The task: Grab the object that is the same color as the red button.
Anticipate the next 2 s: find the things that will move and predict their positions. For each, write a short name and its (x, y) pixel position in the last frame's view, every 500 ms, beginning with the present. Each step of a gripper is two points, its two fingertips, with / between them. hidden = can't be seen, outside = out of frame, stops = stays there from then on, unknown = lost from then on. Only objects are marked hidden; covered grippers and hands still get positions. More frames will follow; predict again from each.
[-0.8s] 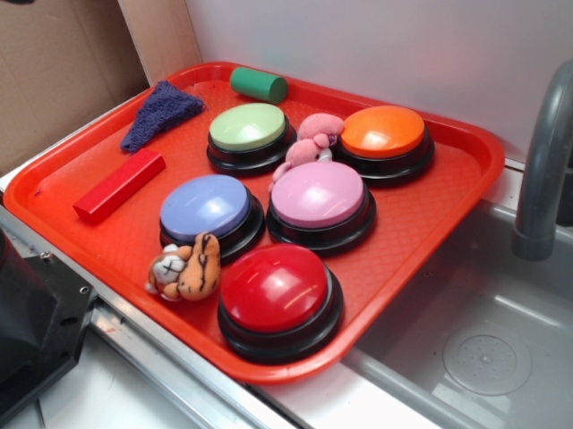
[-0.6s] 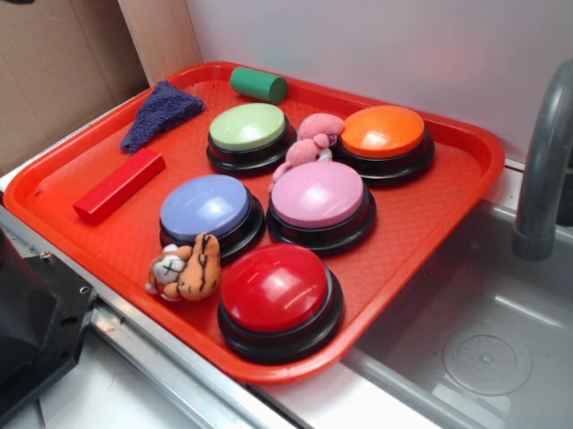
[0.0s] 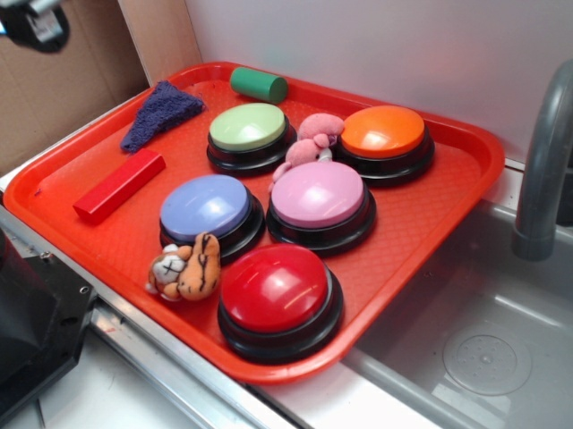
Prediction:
robot's right gripper: (10, 34)/(54, 46) (56, 99)/(106, 113) (85, 154)/(135, 168) (90, 177)/(140, 190) (106, 190)/(142, 200)

